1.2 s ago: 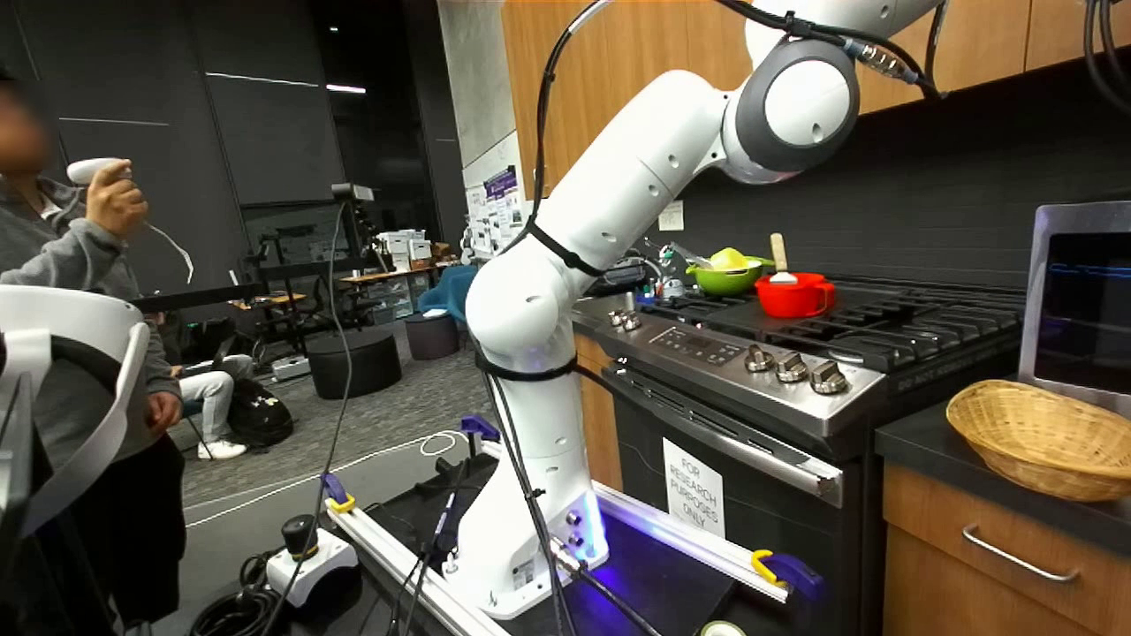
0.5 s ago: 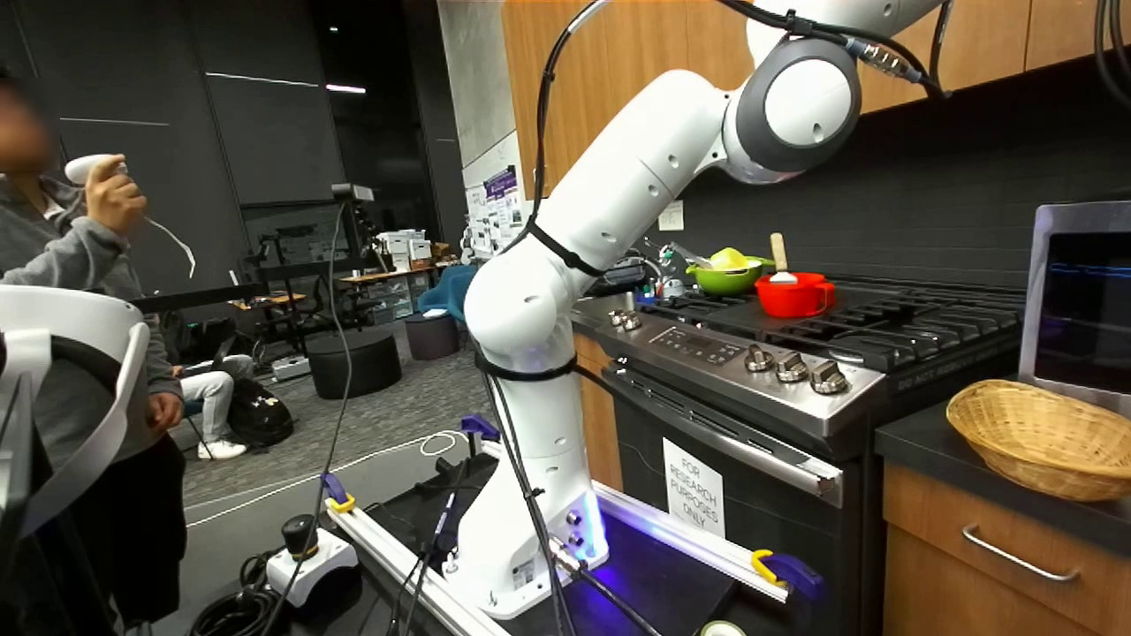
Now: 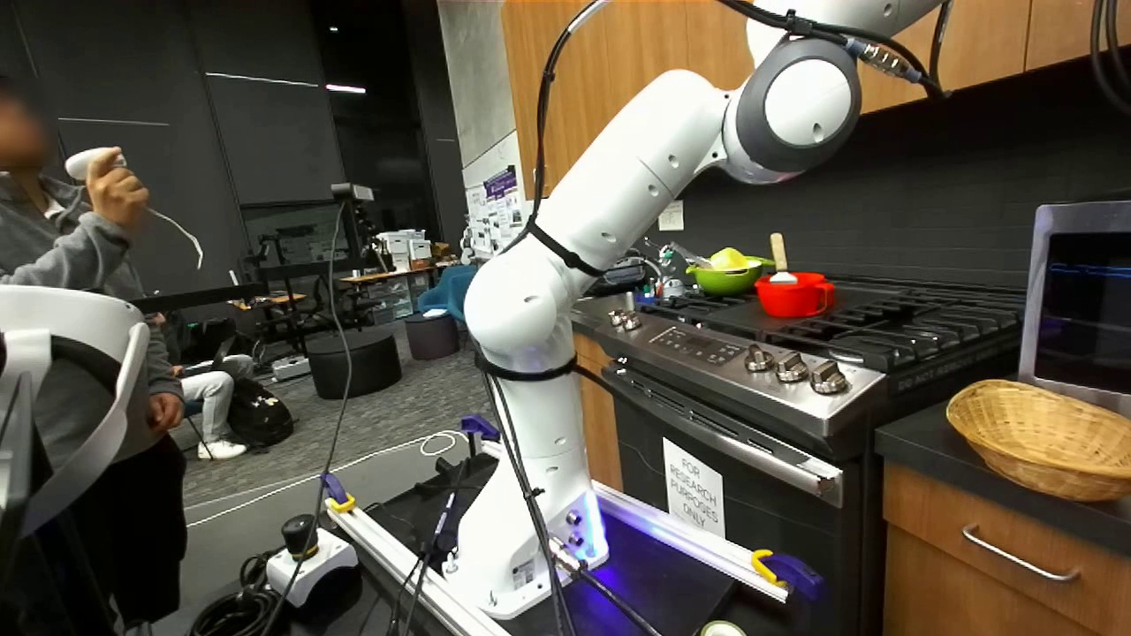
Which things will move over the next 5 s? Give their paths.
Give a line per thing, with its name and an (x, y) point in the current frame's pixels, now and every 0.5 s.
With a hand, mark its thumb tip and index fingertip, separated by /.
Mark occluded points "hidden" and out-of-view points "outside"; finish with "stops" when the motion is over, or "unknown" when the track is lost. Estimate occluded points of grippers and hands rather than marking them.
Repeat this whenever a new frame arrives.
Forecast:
white VR controller: (97, 171) (83, 160) (66, 153) (34, 174) (16, 193) (82, 234) (170, 277) (208, 277) (250, 304) (259, 313) (249, 314)
hand on the left: (92, 166)/(120, 150) (74, 156)/(100, 137) (52, 148)/(76, 128) (9, 158)/(26, 148) (5, 189)/(26, 194) (77, 234)/(104, 244) (168, 277)/(199, 287) (203, 277)/(226, 286) (242, 303)/(271, 321) (251, 311)/(285, 331) (241, 312)/(275, 331)

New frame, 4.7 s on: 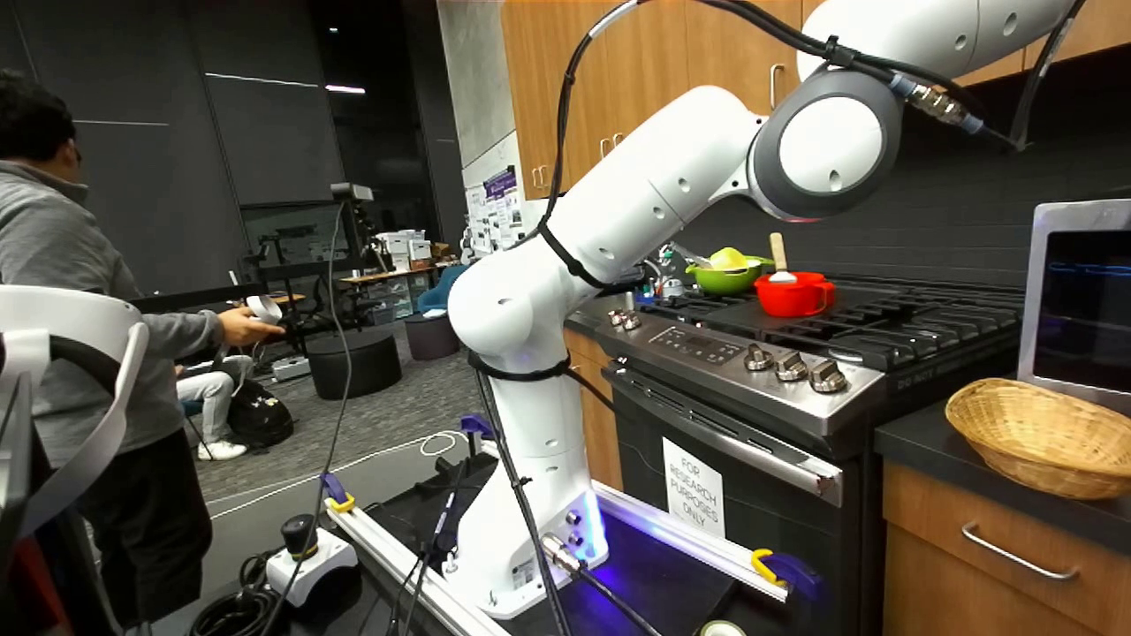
white VR controller: (258, 313) (242, 314) (237, 314) (189, 325) hidden hidden hidden hidden hidden hidden hidden
hand on the left: (249, 311)/(285, 330) (235, 313)/(268, 332) (228, 313)/(263, 329) (179, 325)/(214, 341) outside outside outside outside outside outside outside

